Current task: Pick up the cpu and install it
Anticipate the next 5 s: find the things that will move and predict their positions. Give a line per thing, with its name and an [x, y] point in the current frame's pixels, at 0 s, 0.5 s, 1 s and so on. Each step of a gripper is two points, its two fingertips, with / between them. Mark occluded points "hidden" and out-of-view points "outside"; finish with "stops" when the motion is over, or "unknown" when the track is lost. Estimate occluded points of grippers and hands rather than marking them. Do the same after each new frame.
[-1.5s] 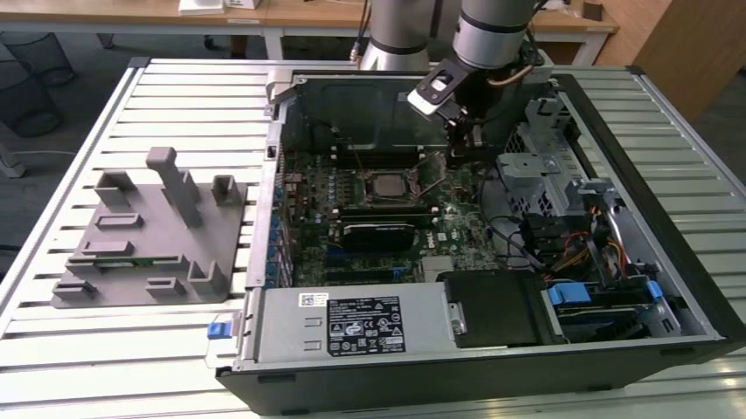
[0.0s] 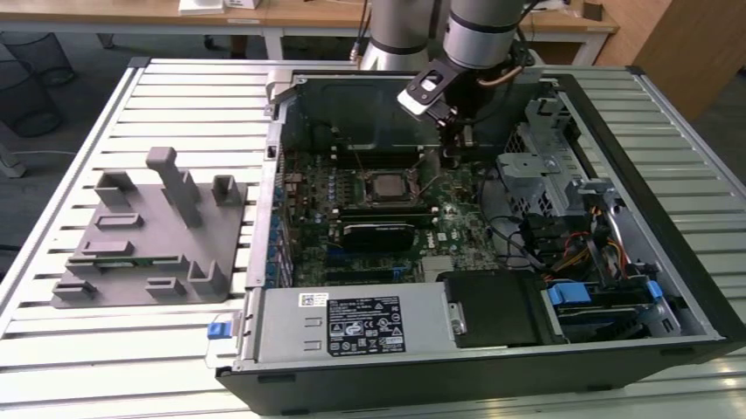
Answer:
metal CPU socket cover: [427, 172] [424, 172] [421, 171] [418, 170] [416, 170] [415, 170] [413, 170] [410, 170] [407, 171] stops
gripper: [443, 169]/[443, 169] [439, 169]/[439, 169] [435, 169]/[435, 169] [431, 169]/[431, 169] [427, 170]/[427, 169] [425, 170]/[424, 169] [422, 170]/[422, 169] [418, 170]/[418, 170] [415, 170]/[415, 170] [410, 170]/[410, 170] [404, 171]/[404, 171]

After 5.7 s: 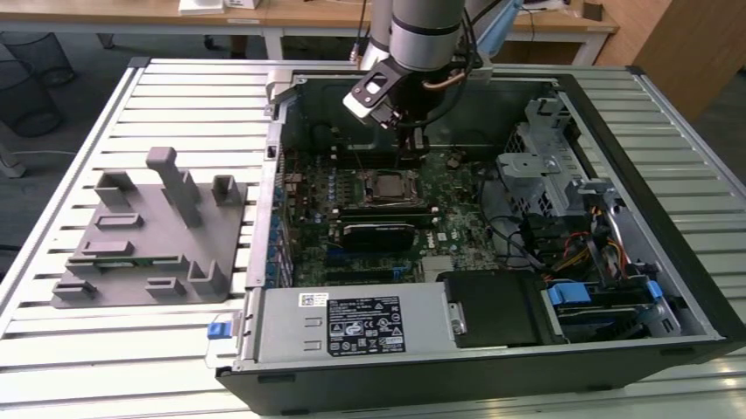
gripper: [402, 171]/[402, 171] [402, 171]/[402, 171] [401, 171]/[401, 171] [399, 172]/[399, 171] [396, 172]/[396, 172] [392, 173]/[392, 173] [390, 175]/[390, 175] stops

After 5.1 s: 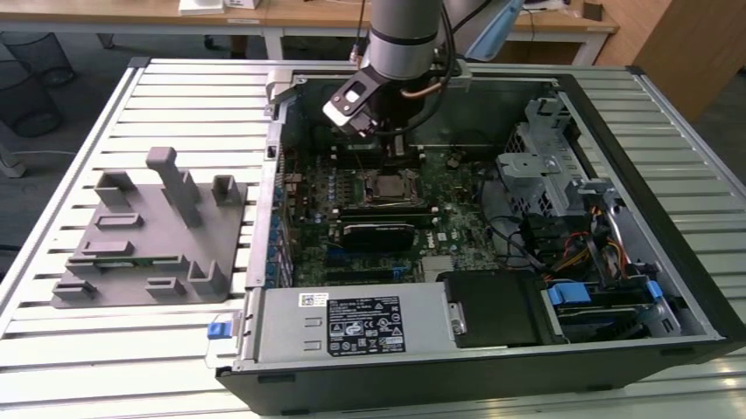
gripper: [386, 177]/[386, 177] [385, 177]/[385, 177] [381, 178]/[381, 178] stops

